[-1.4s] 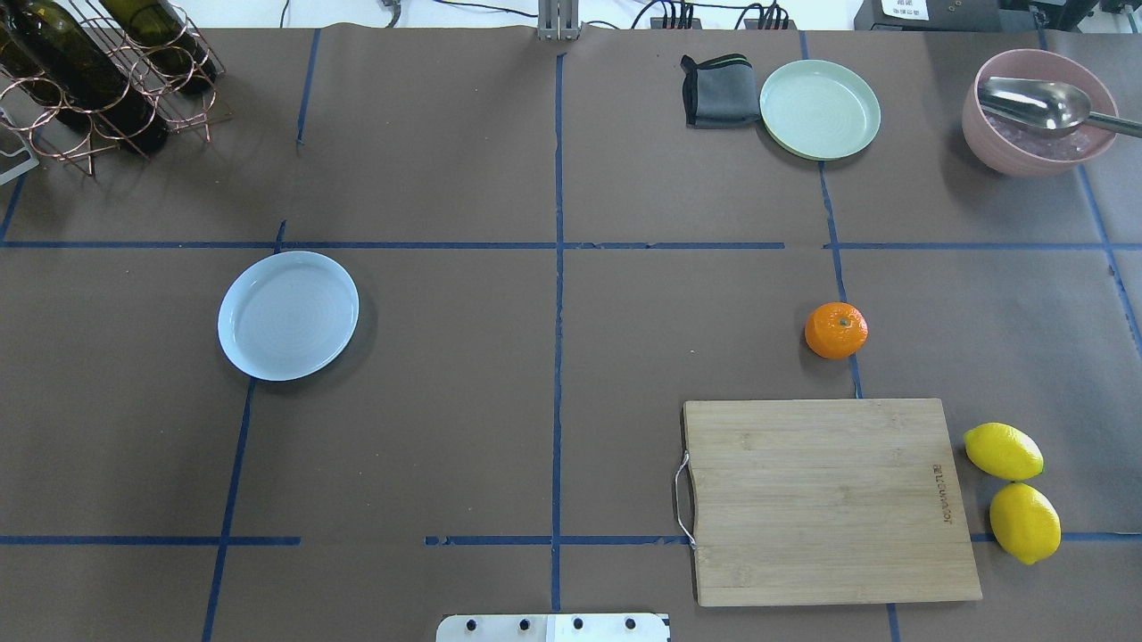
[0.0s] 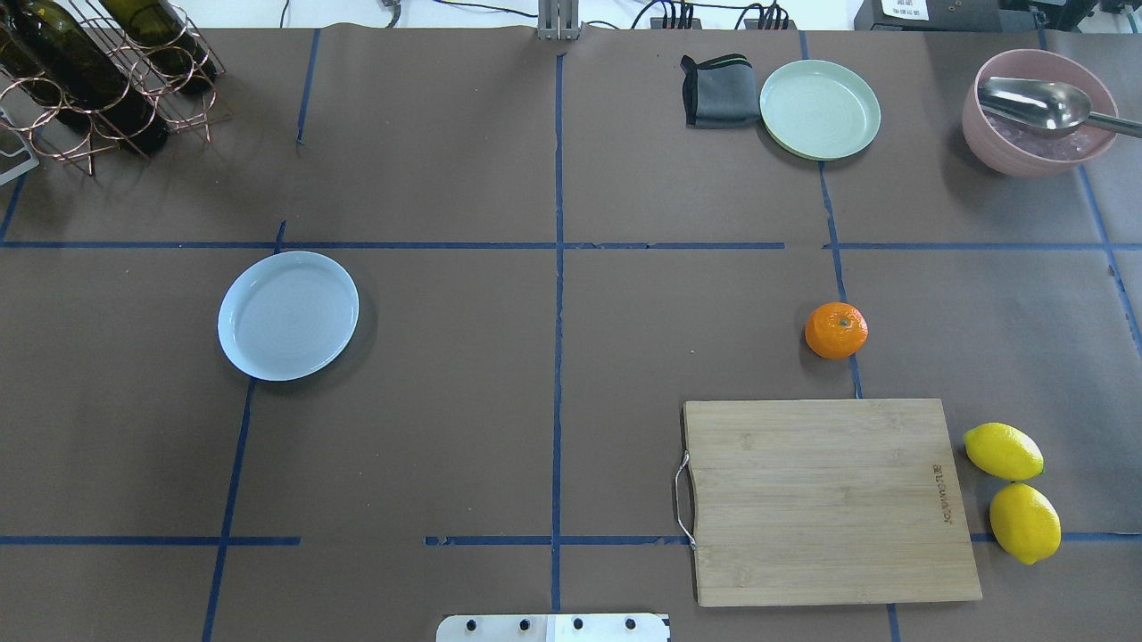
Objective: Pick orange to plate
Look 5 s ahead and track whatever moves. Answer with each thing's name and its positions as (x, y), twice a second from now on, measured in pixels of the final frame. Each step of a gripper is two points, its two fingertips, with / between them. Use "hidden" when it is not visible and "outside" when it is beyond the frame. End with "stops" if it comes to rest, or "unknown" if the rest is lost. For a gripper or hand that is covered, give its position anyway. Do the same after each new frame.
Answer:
light blue plate: (287, 316) (287, 316) (287, 316) (287, 316) (287, 316) (315, 316) (394, 318) (473, 319) (532, 348) (557, 366) (559, 369)
robot's left gripper: outside (30, 277)/(85, 284) (140, 314)/(197, 313) (175, 323)/(227, 322) (192, 321)/(234, 321) (210, 325)/(236, 325) (244, 318)/(245, 318) (384, 311)/(386, 311) (477, 358)/(479, 358) (482, 366)/(486, 366) (475, 351)/(511, 347)
robot's right gripper: outside outside outside outside outside outside outside outside outside outside (1068, 265)/(1129, 257)

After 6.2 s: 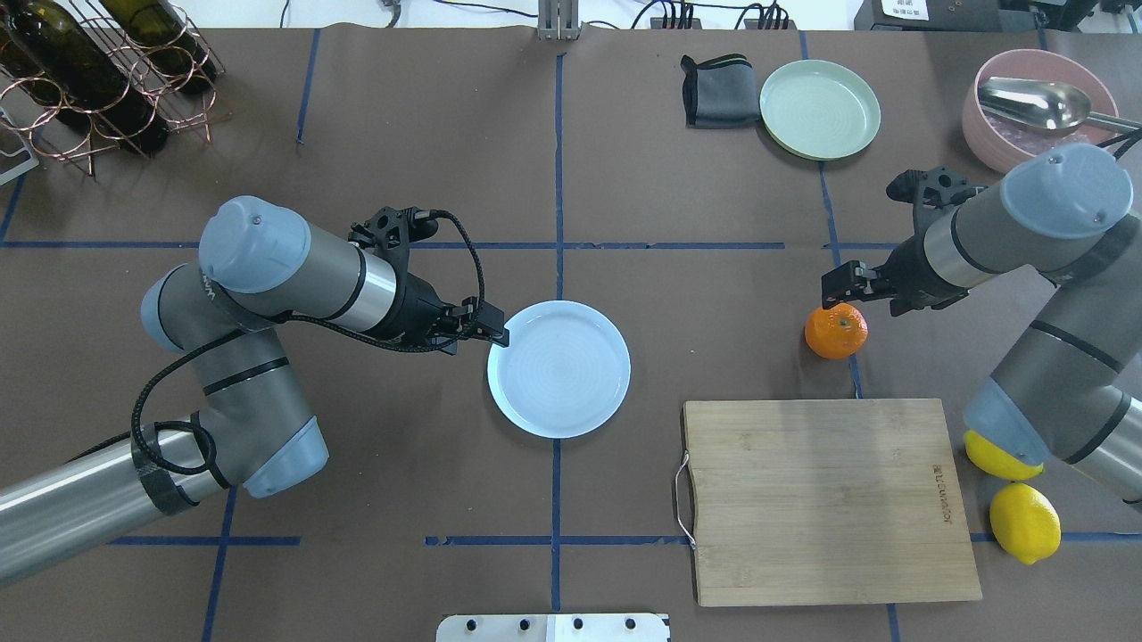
orange: (835, 330) (835, 330) (835, 330) (833, 330) (805, 325) (722, 306) (590, 326) (565, 347) (563, 354) stops
robot's left gripper: (453, 346)/(501, 340) (445, 347)/(500, 340) (444, 347)/(500, 340) (444, 346)/(500, 339) (442, 337)/(499, 330) (367, 318)/(422, 308) (323, 306)/(377, 294) stops
robot's right gripper: (825, 304)/(887, 310) (814, 319)/(876, 324) (802, 327)/(864, 330) (798, 331)/(857, 333) (777, 321)/(825, 324) (639, 299)/(688, 312) (550, 318)/(599, 333) (537, 344)/(586, 357) (539, 348)/(587, 361) stops

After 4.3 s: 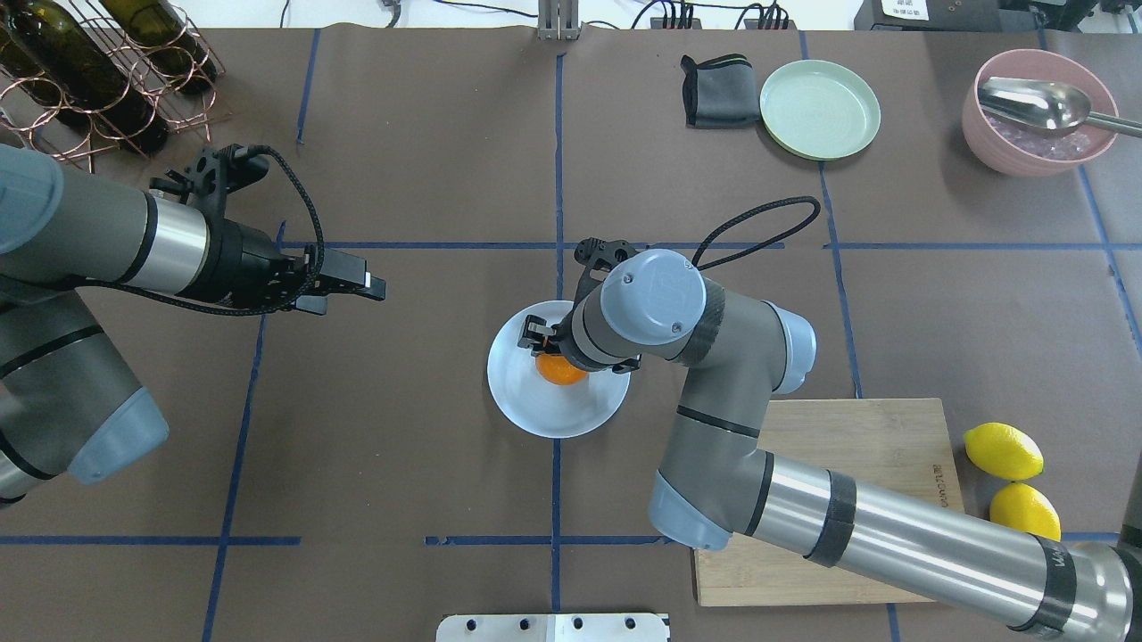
robot's left gripper: (326, 305)/(380, 294) (326, 305)/(381, 293) (326, 305)/(381, 293) (326, 304)/(380, 293) (286, 289)/(340, 284) (101, 204)/(158, 221) outside outside outside outside outside
robot's right gripper: (536, 351)/(585, 365) (537, 355)/(586, 368) (533, 353)/(595, 369) (572, 356)/(639, 375) (754, 333)/(821, 348) (977, 286)/(1041, 284) outside outside outside outside outside

